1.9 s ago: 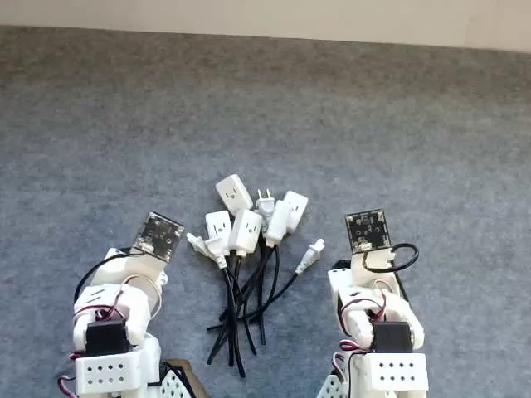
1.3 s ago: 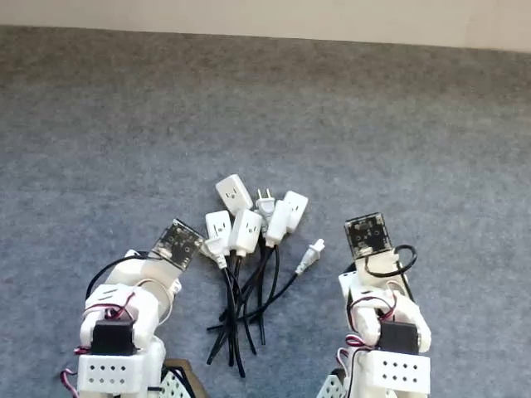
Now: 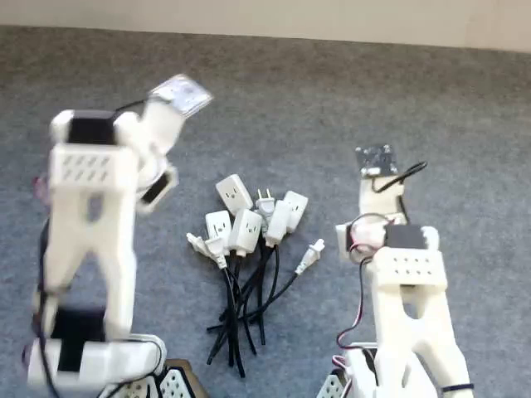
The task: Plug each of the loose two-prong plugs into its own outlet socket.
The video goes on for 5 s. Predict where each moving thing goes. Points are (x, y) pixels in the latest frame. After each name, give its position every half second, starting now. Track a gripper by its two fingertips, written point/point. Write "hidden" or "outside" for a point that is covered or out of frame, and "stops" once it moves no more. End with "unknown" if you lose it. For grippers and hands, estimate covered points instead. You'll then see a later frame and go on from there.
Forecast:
white outlet socket with black cord: (246, 231) (246, 231) (246, 232) (247, 238) (243, 240) (222, 213) hidden hidden hidden (110, 278) (110, 278)
white outlet socket with black cord: (219, 232) (219, 232) (219, 232) (219, 232) (214, 234) (192, 219) (176, 215) (168, 213) stops
white two-prong plug with black cord: (217, 250) (217, 250) (217, 250) (217, 250) (212, 252) hidden hidden (149, 278) stops
white two-prong plug with black cord: (200, 245) (200, 245) (200, 245) (200, 245) hidden hidden hidden (163, 251) stops
left gripper: (133, 191)/(149, 199) (207, 181)/(226, 187) (218, 196)/(252, 206) (224, 224)/(255, 237) (229, 240)/(256, 251) (209, 213)/(236, 222) (90, 186)/(115, 195) (41, 202)/(67, 213) (63, 247)/(91, 260) (31, 238)/(60, 249) (56, 242)/(82, 253)
right gripper: (367, 247)/(378, 246) (355, 267)/(367, 265) (348, 279)/(360, 276) (348, 280)/(360, 278) (348, 280)/(360, 278) (348, 280)/(360, 278) (345, 281)/(357, 278) (343, 281)/(354, 279) (342, 281)/(353, 279) (342, 281)/(353, 279) (348, 281)/(359, 279)

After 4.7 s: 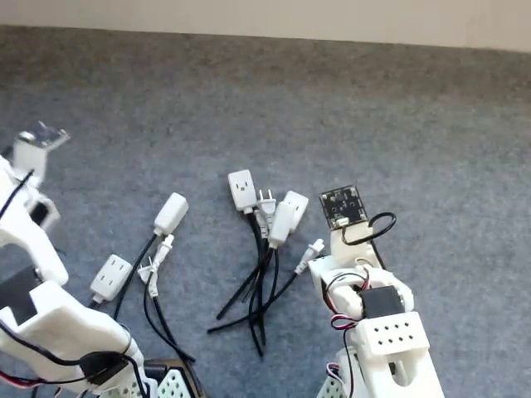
white outlet socket with black cord: (110, 278) (110, 278) (110, 278) (110, 278) (110, 278) (110, 278) (110, 278) (110, 278) (110, 278) (103, 273) (86, 265)
white two-prong plug with black cord: (149, 278) (149, 278) (149, 278) hidden hidden (164, 263) stops
white two-prong plug with black cord: (163, 251) (163, 251) (163, 251) hidden hidden hidden hidden (312, 269) stops
left gripper: (18, 234)/(48, 245) (80, 247)/(105, 259) (143, 260)/(163, 272) (161, 247)/(177, 257) (179, 234)/(192, 241) (256, 232)/(263, 241) (308, 255)/(315, 270) (245, 256)/(259, 274) (81, 259)/(109, 273) (84, 279)/(109, 298) (64, 270)/(86, 289)
right gripper: (342, 281)/(353, 279) (352, 281)/(363, 279) (362, 280)/(373, 279) (365, 283)/(377, 281) (369, 286)/(381, 284) (417, 298)/(428, 300) (447, 311)/(457, 315) (436, 310)/(447, 313) (415, 308)/(426, 310) stops

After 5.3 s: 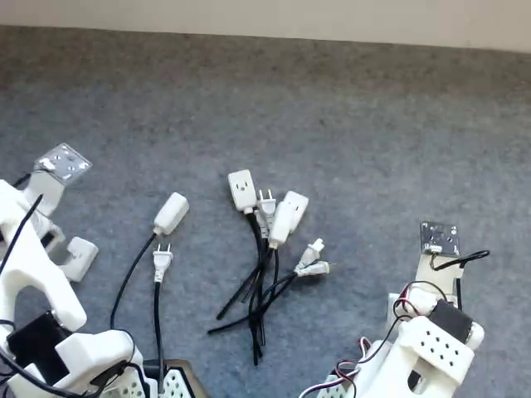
white outlet socket with black cord: (76, 261) (92, 272) (107, 283) (108, 277) (108, 277) (100, 272) (87, 263) (73, 254) (81, 255) (95, 258) (107, 262)
left gripper: (48, 259)/(70, 279) (66, 267)/(88, 287) (84, 275)/(106, 295) (81, 267)/(105, 285) (85, 275)/(107, 293) (77, 273)/(98, 291) (60, 265)/(80, 281) (43, 257)/(63, 272) (43, 253)/(64, 268) (48, 250)/(70, 265) (54, 249)/(77, 264)

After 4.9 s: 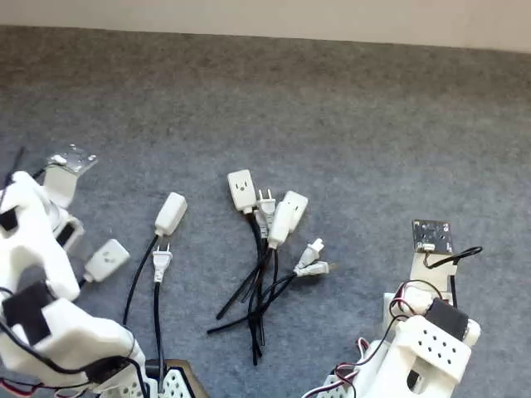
white outlet socket with black cord: (106, 261) (111, 266) (115, 271) (119, 275) (122, 278) (124, 280) (123, 279) (129, 292) (129, 291) (128, 288) (135, 279)
left gripper: (51, 247)/(75, 262) (64, 255)/(87, 271) (76, 262)/(99, 280) (87, 271)/(112, 290) (97, 281)/(126, 303) (106, 292)/(140, 316) (109, 290)/(139, 310) (109, 305)/(137, 330) (104, 303)/(128, 325) (102, 298)/(123, 318) (109, 289)/(127, 308)

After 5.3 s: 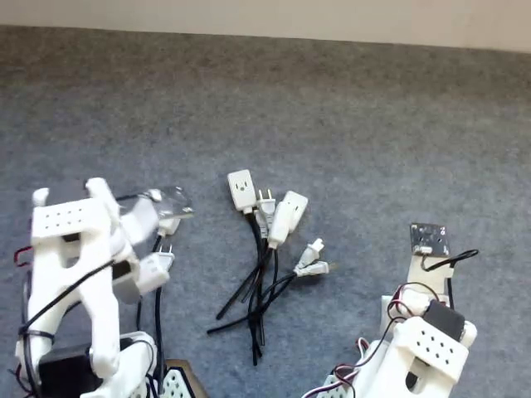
white outlet socket with black cord: (147, 274) (160, 275) (160, 254) (150, 220) (169, 233) (160, 254) (102, 204) (127, 227) (152, 250) (169, 264) (173, 264)
white outlet socket with black cord: (169, 213) (169, 205) (164, 195) (157, 184) hidden (148, 172) (133, 156) stops
white two-prong plug with black cord: (163, 263) hidden hidden hidden (161, 235) hidden (94, 179) stops
left gripper: (119, 282)/(134, 303) (136, 278)/(148, 301) (137, 257)/(149, 279) (127, 223)/(140, 244) (145, 237)/(159, 258) (139, 255)/(154, 277) (83, 206)/(99, 227) (109, 227)/(121, 250) (134, 248)/(143, 272) (148, 258)/(158, 282) (146, 253)/(163, 271)
right gripper: (407, 309)/(419, 310) (404, 310)/(415, 311) (402, 310)/(414, 311) (402, 310)/(414, 311) (402, 310)/(414, 311) (402, 310)/(414, 311) (402, 310)/(414, 311) (402, 310)/(414, 311) (402, 310)/(414, 311) (401, 308)/(413, 309) (399, 303)/(411, 303)

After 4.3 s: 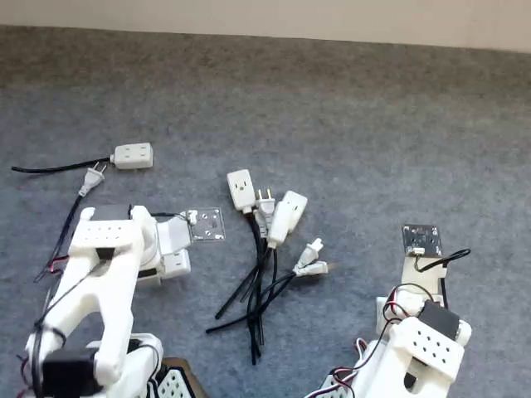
white outlet socket with black cord: (168, 265) (172, 264) (176, 264) stops
left gripper: (149, 260)/(156, 286) (147, 255)/(161, 275) (144, 250)/(166, 264) (141, 247)/(166, 256) (138, 247)/(159, 252) (138, 247)/(159, 252) (138, 249)/(160, 254) (138, 250)/(160, 256) stops
right gripper: (402, 310)/(414, 311) (400, 305)/(412, 305) (398, 300)/(410, 299) (375, 294)/(386, 289) (320, 287)/(332, 270) (322, 303)/(327, 280) (322, 314)/(326, 293) (323, 325)/(326, 305) (324, 333)/(326, 316) (326, 334)/(327, 318) (328, 335)/(330, 320)

